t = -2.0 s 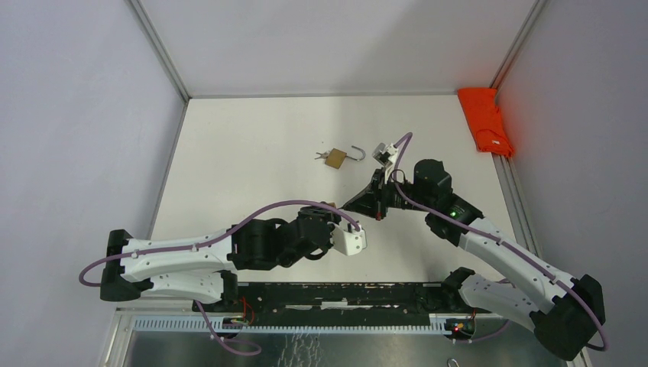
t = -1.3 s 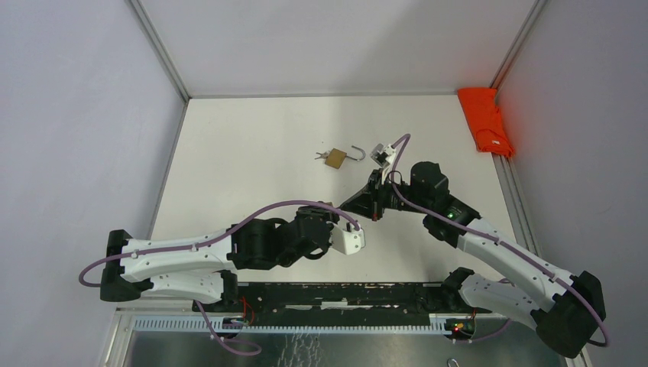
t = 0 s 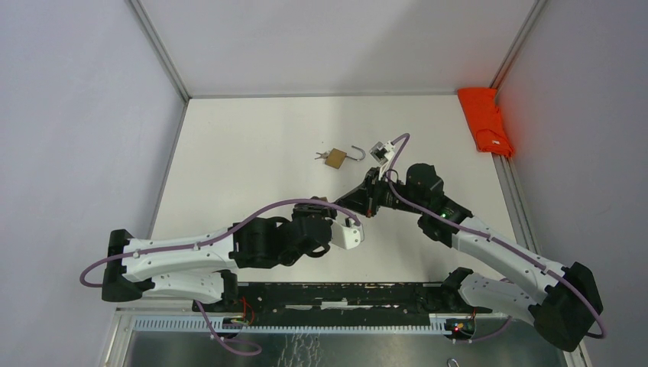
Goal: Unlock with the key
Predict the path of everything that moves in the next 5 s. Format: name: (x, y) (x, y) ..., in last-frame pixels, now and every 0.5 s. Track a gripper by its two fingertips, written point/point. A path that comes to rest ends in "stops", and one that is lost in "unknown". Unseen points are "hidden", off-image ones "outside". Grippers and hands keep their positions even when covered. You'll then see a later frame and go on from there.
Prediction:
robot's right gripper: (336, 203)/(336, 203) (341, 200)/(341, 200) (343, 200)/(343, 200) (344, 201)/(344, 201) (347, 201)/(347, 201) (348, 194)/(348, 194) (346, 195)/(346, 195) stops

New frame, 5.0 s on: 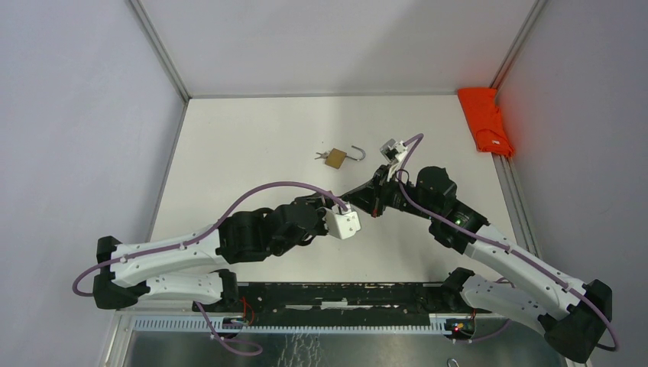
robot's left gripper: (323, 196)/(326, 205) (323, 196)/(325, 205) (323, 196)/(325, 205) (323, 197)/(325, 205) (322, 198)/(325, 207) (321, 198)/(324, 207) (318, 201)/(320, 209) (319, 199)/(321, 208) (321, 198)/(323, 206) (330, 188)/(333, 197) (336, 188)/(341, 196)
robot's right gripper: (343, 196)/(343, 196) (343, 196)/(343, 196) (344, 197)/(344, 197) (343, 197)/(343, 197) (342, 198)/(342, 198) (340, 198)/(340, 198) (336, 203)/(336, 203) (334, 213)/(334, 213) (338, 213)/(338, 213) stops

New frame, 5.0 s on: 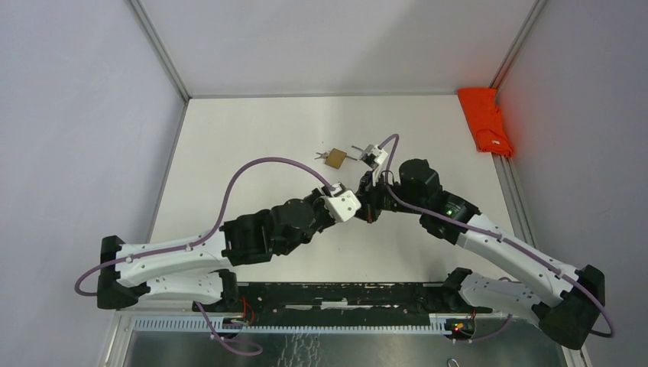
small brass padlock: (333, 191) hidden hidden hidden hidden (315, 223) (318, 218) stops
small silver key: hidden hidden hidden (351, 198) (346, 211) (336, 227) (331, 223) stops
robot's left gripper: (335, 189)/(341, 197) (332, 188)/(338, 195) (332, 189)/(338, 196) (323, 191)/(329, 199) (317, 212)/(319, 221) (312, 220)/(310, 228) (315, 215)/(313, 223) stops
robot's right gripper: (339, 209)/(339, 209) (342, 206)/(342, 206) (344, 202)/(344, 202) (355, 199)/(355, 199) (348, 218)/(348, 218) (341, 227)/(341, 227) (336, 223)/(336, 223) stops

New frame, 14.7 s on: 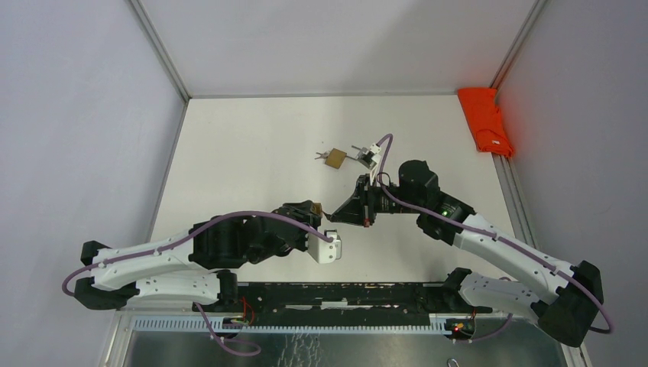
small brass padlock: (315, 209) (316, 209) (317, 212) (318, 216) (317, 222) (303, 209) (297, 203) (293, 200) (283, 199) stops
small silver key: (327, 215) (328, 215) (327, 213) (346, 262) (354, 277) (354, 278) (355, 278) (355, 279) (355, 280) hidden hidden
robot's left gripper: (312, 207)/(312, 216) (312, 206)/(312, 215) (312, 208)/(313, 216) (315, 213)/(314, 222) (315, 223)/(317, 232) (295, 207)/(300, 213) (293, 203)/(299, 209) (291, 201)/(297, 207) (282, 200)/(289, 205) stops
robot's right gripper: (331, 216)/(331, 216) (331, 214)/(331, 214) (331, 212)/(331, 212) (330, 200)/(330, 200) (350, 205)/(352, 203) (355, 262)/(360, 255) (353, 274)/(357, 267) (348, 278)/(352, 271) (349, 280)/(353, 273) (349, 275)/(350, 272) (347, 265)/(347, 265)

